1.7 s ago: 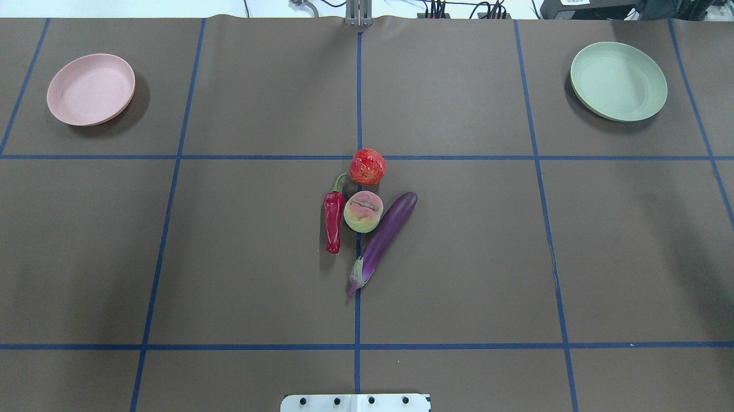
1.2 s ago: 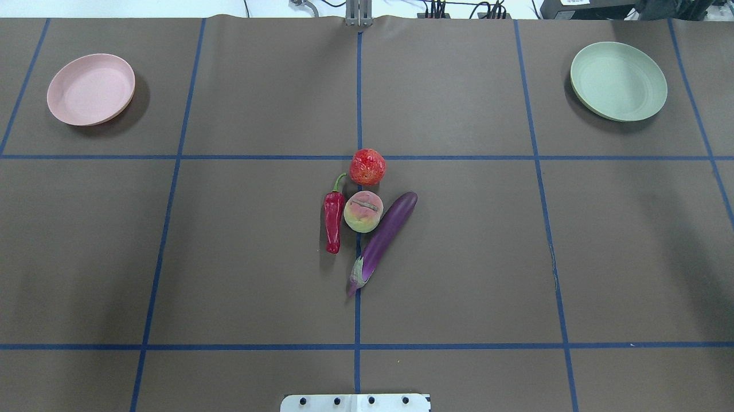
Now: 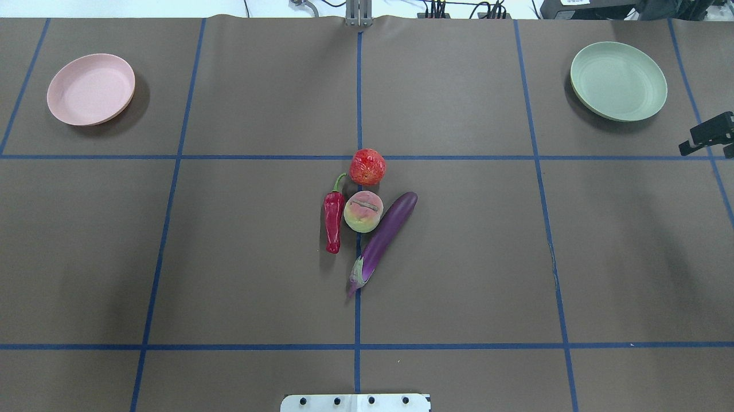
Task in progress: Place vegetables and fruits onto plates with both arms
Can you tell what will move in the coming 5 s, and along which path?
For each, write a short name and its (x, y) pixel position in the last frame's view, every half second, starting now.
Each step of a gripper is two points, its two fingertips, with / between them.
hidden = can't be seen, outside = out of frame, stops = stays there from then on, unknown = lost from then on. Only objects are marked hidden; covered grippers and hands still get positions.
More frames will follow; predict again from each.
red pomegranate: (367, 167) (367, 167) (367, 167) (367, 167) (367, 167) (367, 167) (366, 169) (366, 170) (374, 154) (385, 131) (491, 74)
robot's left gripper: outside outside outside/(8, 132) outside/(25, 132) outside/(26, 133) outside/(28, 132) outside/(29, 132) outside/(29, 132) outside/(37, 131) (83, 145)/(124, 134) (197, 170)/(239, 163)
robot's right gripper: (684, 152)/(725, 154) (615, 134)/(657, 141) (513, 124)/(556, 136) (409, 125)/(451, 143) (370, 142)/(409, 160) (363, 157)/(400, 174) (353, 156)/(390, 174) (350, 160)/(386, 178) (354, 162)/(384, 177) (371, 125)/(400, 142) (474, 66)/(503, 83)

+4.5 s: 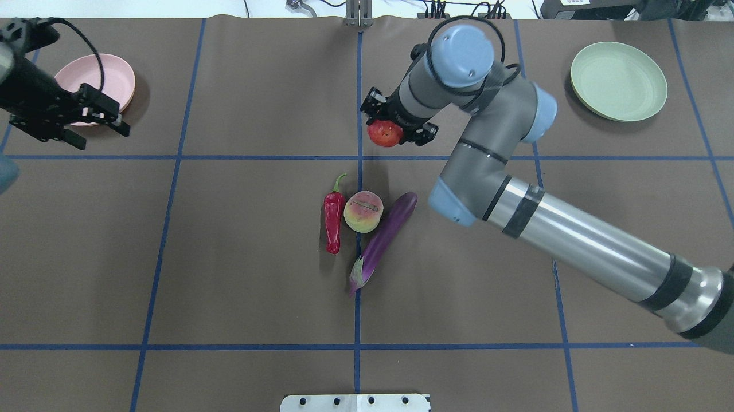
red pomegranate: (385, 130) (494, 72) (598, 65) (612, 70) (618, 76) (612, 71) (606, 71) stops
red chili pepper: (334, 216) (334, 216) (334, 216) (334, 216) (334, 216) (334, 216) (335, 216) (315, 199) (239, 152) (137, 96) (82, 71)
robot's left gripper: (86, 146)/(127, 134) (199, 171)/(242, 165) (265, 197)/(308, 195) (290, 211)/(333, 212) (308, 221)/(350, 224) (316, 237)/(356, 242) (321, 244)/(352, 248) (323, 233)/(335, 234) (236, 184)/(248, 183) (134, 128)/(146, 126) (76, 90)/(88, 88)
robot's right gripper: (373, 123)/(402, 140) (478, 65)/(507, 82) (583, 63)/(615, 70) (624, 69)/(659, 73) (613, 69)/(655, 73) (593, 60)/(636, 66) (588, 55)/(631, 61) (586, 53)/(630, 59) (590, 51)/(634, 58) (597, 66)/(641, 75) (590, 83)/(633, 96)

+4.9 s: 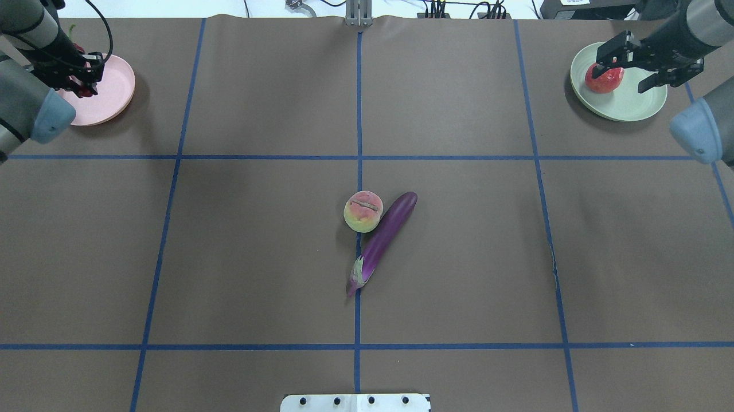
red chili pepper: (79, 65) (89, 85) (86, 91) (82, 92) hidden hidden hidden hidden hidden hidden hidden
robot's left gripper: (84, 96)/(96, 94) (72, 83)/(94, 79) (79, 74)/(122, 63) (120, 76)/(162, 61) (142, 84)/(183, 67) (144, 84)/(185, 66) (145, 84)/(186, 66) (145, 85)/(186, 67) (147, 86)/(188, 69) (150, 90)/(191, 73) (152, 91)/(193, 73)
robot's right gripper: (593, 76)/(636, 89) (564, 100)/(607, 116) (493, 149)/(534, 170) (443, 170)/(482, 195) (387, 160)/(425, 187) (350, 173)/(388, 198) (334, 184)/(371, 206) (335, 185)/(373, 207) (343, 192)/(382, 210) (345, 198)/(383, 214) (344, 207)/(382, 222)

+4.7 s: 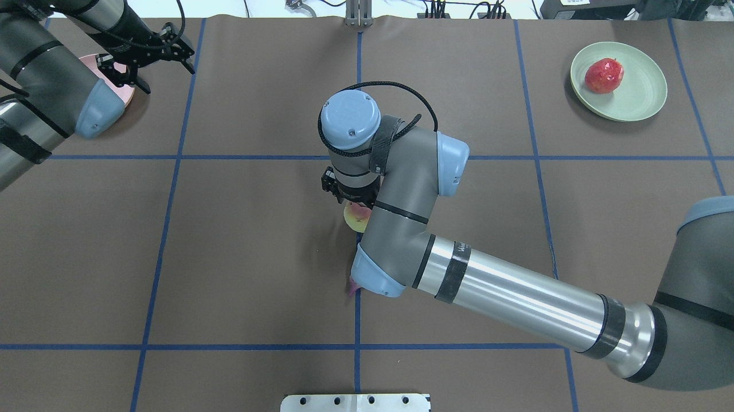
yellow-pink peach: (364, 212) (366, 200) (368, 189) (463, 108) (580, 62) (646, 57) (651, 74) (649, 94) (649, 88) stops
robot's left gripper: (151, 90)/(192, 73) (157, 94)/(197, 76) (202, 124)/(243, 107) (287, 175)/(327, 165) (322, 189)/(362, 194) (338, 198)/(378, 208) (350, 200)/(392, 211) (351, 208)/(391, 223) (355, 229)/(393, 248) (364, 234)/(396, 250) (363, 230)/(385, 242)
robot's right gripper: (344, 201)/(382, 217) (346, 208)/(380, 222) (352, 185)/(384, 198) (444, 98)/(478, 114) (566, 52)/(598, 67) (633, 51)/(665, 66) (638, 65)/(669, 80) (634, 63)/(672, 80) (620, 43)/(658, 65) (625, 42)/(665, 69) (635, 55)/(676, 82)

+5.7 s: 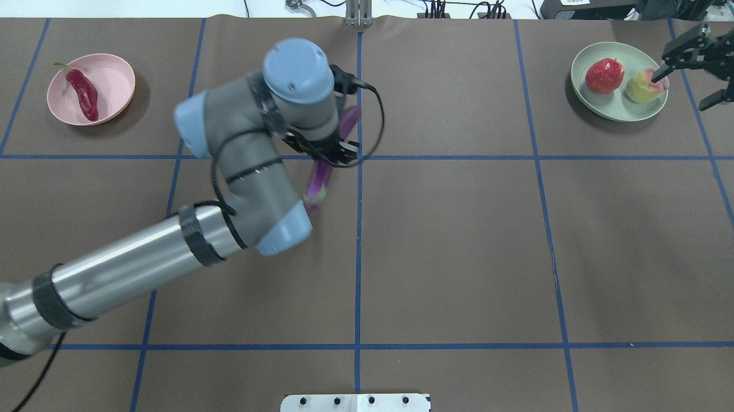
purple eggplant: (330, 157) (198, 114) (99, 86) (91, 82) (97, 83) (97, 87) stops
robot's left gripper: (321, 164)/(338, 169) (190, 119)/(208, 119) (91, 95)/(108, 92) (83, 90)/(99, 85) (92, 86)/(108, 80) (84, 83)/(122, 70) (31, 89)/(73, 78) outside outside outside outside
robot's right gripper: (653, 80)/(697, 105) (667, 99)/(712, 120) (669, 100)/(714, 120) (668, 101)/(714, 121) (669, 101)/(714, 121) (667, 98)/(713, 118) (692, 100)/outside outside outside outside outside

